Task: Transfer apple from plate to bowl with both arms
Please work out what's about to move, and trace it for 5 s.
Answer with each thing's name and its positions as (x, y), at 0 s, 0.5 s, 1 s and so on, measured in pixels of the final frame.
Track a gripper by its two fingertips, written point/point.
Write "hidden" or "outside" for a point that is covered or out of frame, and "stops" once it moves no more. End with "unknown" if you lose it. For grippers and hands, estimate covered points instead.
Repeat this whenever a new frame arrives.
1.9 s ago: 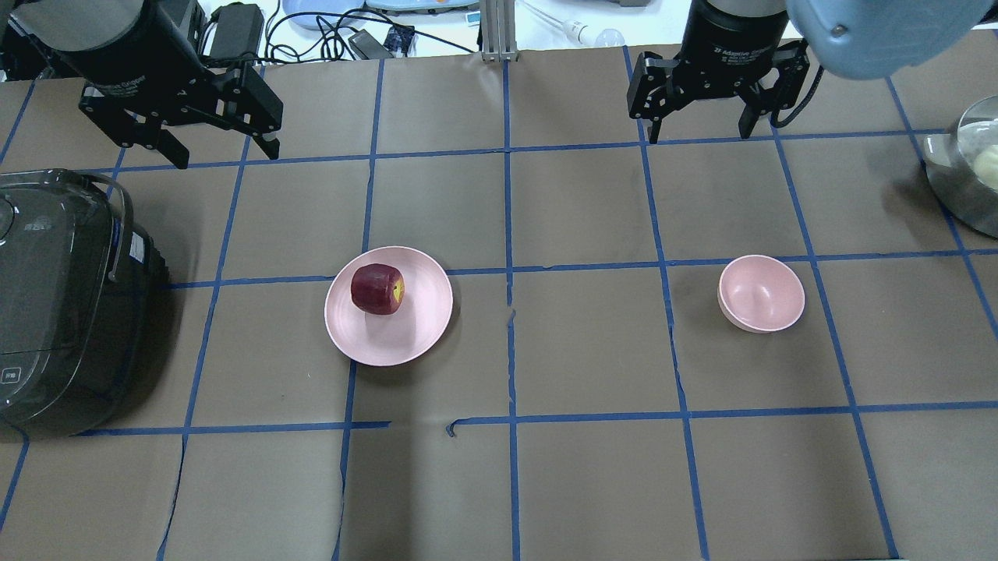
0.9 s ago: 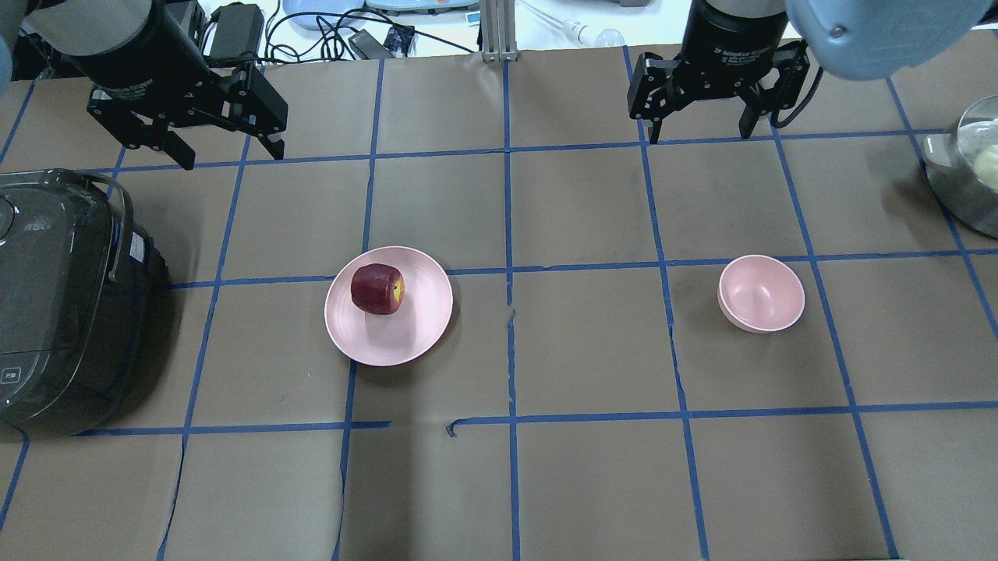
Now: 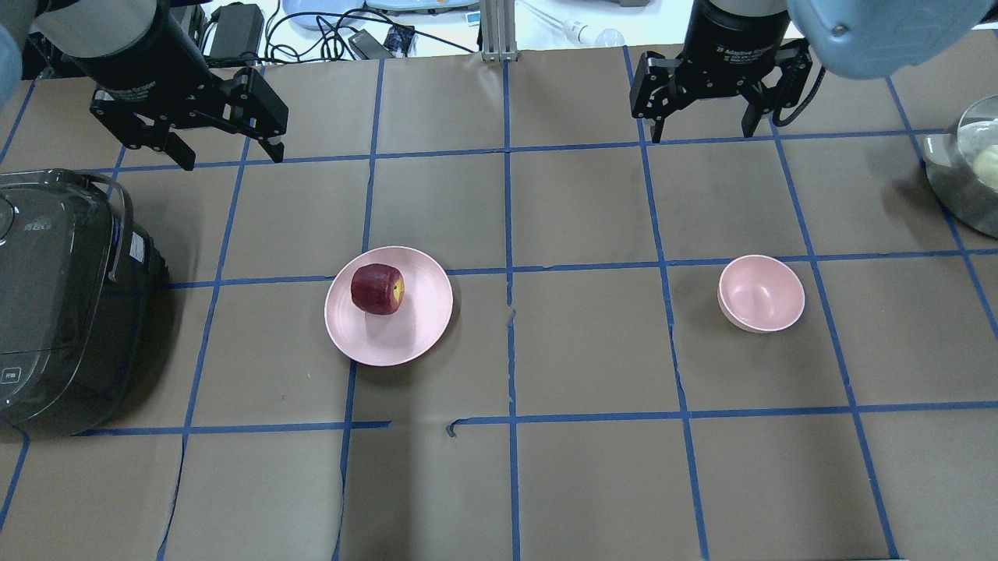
dark red apple: (377, 288) (377, 288) (377, 288) (377, 288) (376, 285) (374, 281) (377, 274) (398, 251) (411, 239) (417, 237) (424, 232)
robot's left gripper: (196, 165)/(278, 156) (192, 166)/(274, 159) (227, 197)/(303, 191) (304, 253)/(366, 251) (340, 284)/(395, 280) (353, 286)/(403, 282) (357, 267)/(397, 264) (379, 241)/(420, 233) (393, 236)/(434, 225) (401, 238)/(441, 226) (407, 232)/(448, 219)
robot's right gripper: (659, 134)/(743, 130) (660, 134)/(744, 130) (660, 134)/(744, 130) (660, 134)/(744, 130) (659, 134)/(743, 130) (659, 133)/(743, 130) (661, 132)/(745, 129) (661, 132)/(745, 129) (661, 132)/(746, 129) (670, 141)/(753, 137) (746, 202)/(818, 199)

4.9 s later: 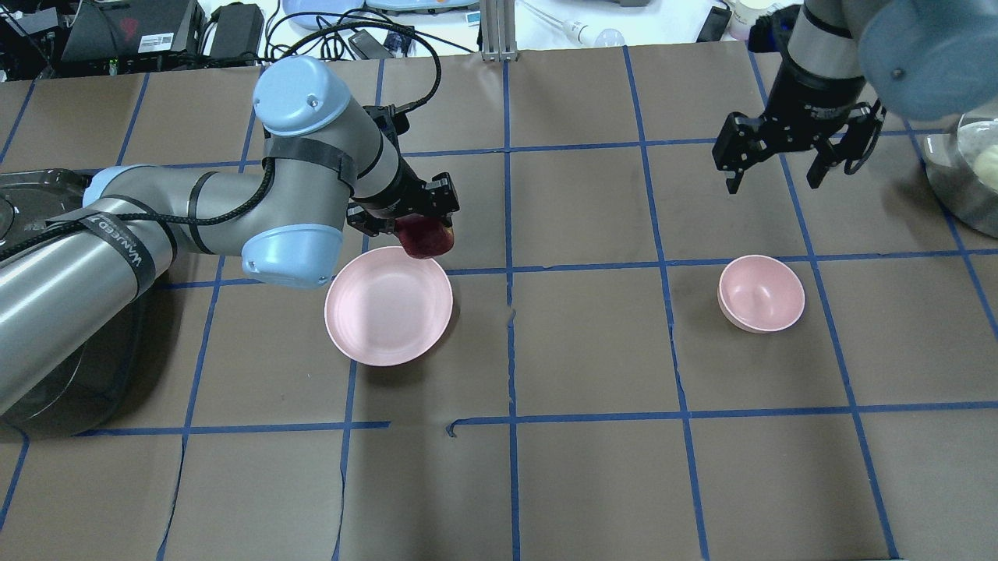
dark red apple: (424, 234) (426, 226) (426, 219) (427, 212) (428, 211) (426, 213) (444, 217) (508, 250) (569, 283) (600, 299) (605, 308)
small pink bowl: (761, 293) (761, 293) (762, 298) (735, 289) (645, 284) (603, 299) (599, 305) stops
robot's left gripper: (407, 234)/(447, 221) (408, 226)/(448, 213) (408, 219)/(448, 206) (410, 210)/(451, 196) (411, 211)/(452, 197) (409, 213)/(450, 199) (417, 215)/(459, 201) (494, 254)/(537, 240) (549, 279)/(591, 262) (579, 297)/(620, 281) (578, 303)/(619, 289)
robot's right gripper: (734, 187)/(809, 184) (775, 271)/(834, 272) (780, 304)/(809, 304) (775, 291)/(778, 291) (669, 281)/(672, 281) (626, 308)/(639, 309) (638, 255)/(689, 256) (668, 191)/(745, 191) (679, 164)/(762, 164) (681, 161)/(764, 160) (686, 161)/(770, 160)

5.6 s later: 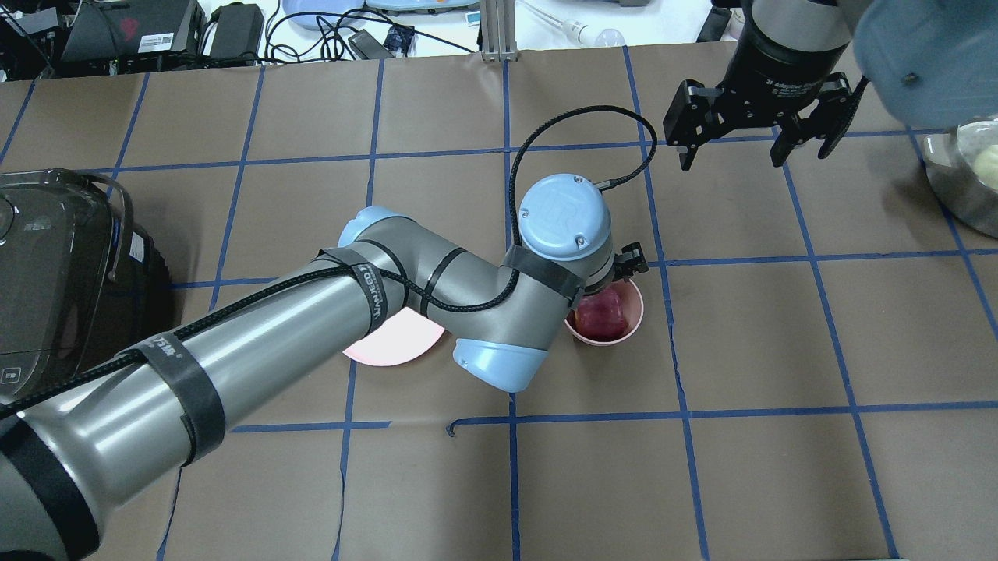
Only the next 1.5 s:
robot's left gripper: (563, 293)/(622, 275) (489, 255)/(550, 245) (328, 240)/(396, 234) (229, 200)/(310, 190)

